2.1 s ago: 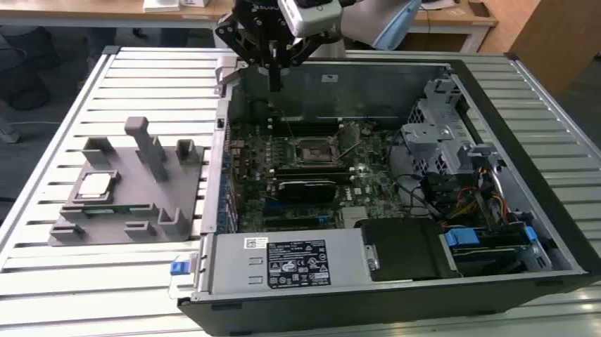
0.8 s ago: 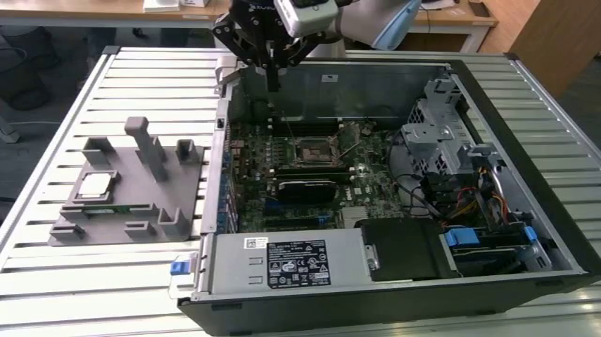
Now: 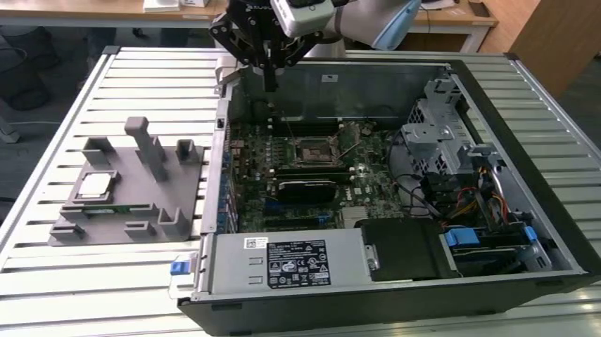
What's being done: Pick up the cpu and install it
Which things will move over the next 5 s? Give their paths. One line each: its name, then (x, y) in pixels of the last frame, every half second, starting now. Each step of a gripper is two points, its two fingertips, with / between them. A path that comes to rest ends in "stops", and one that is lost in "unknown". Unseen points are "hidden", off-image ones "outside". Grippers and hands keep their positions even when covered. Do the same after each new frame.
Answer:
gripper: (272, 93)/(272, 93) (271, 93)/(270, 93) (269, 93)/(268, 93) (267, 93)/(266, 93) (265, 93)/(264, 93) (263, 93)/(263, 93) (261, 93)/(261, 93) (258, 94)/(258, 94) (256, 94)/(256, 94) stops

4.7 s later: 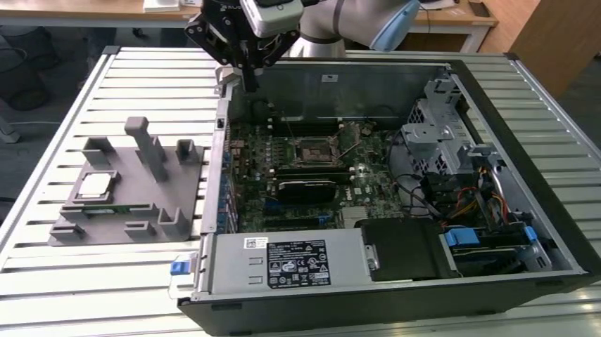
gripper: (253, 94)/(253, 94) (251, 94)/(251, 94) (249, 94)/(249, 94) (247, 94)/(247, 94) (245, 94)/(245, 94) (244, 94)/(243, 94) (242, 94)/(241, 94) (240, 94)/(240, 94) (238, 94)/(238, 94) stops

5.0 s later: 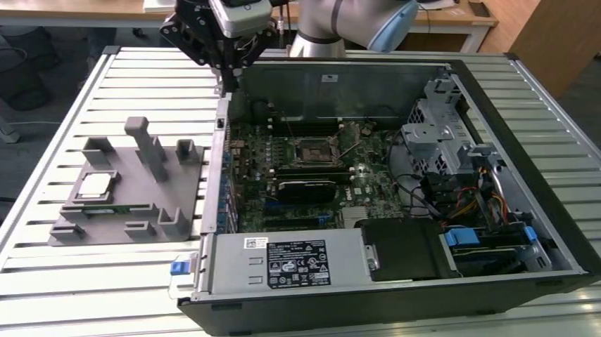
gripper: (234, 94)/(233, 94) (232, 94)/(231, 94) (230, 94)/(230, 94) (227, 94)/(227, 94) (226, 94)/(225, 94) (218, 94)/(218, 94) (216, 94)/(215, 94) (213, 94)/(213, 94) (211, 94)/(210, 94) stops

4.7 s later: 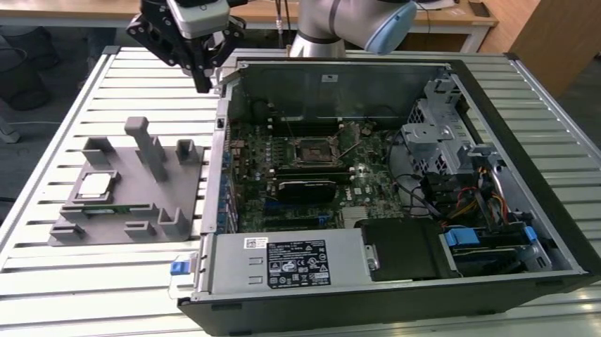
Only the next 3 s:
gripper: (208, 95)/(207, 95) (205, 95)/(205, 95) (203, 95)/(202, 95) (200, 95)/(200, 95) (198, 95)/(198, 95) (196, 95)/(195, 95) (193, 95)/(192, 95)

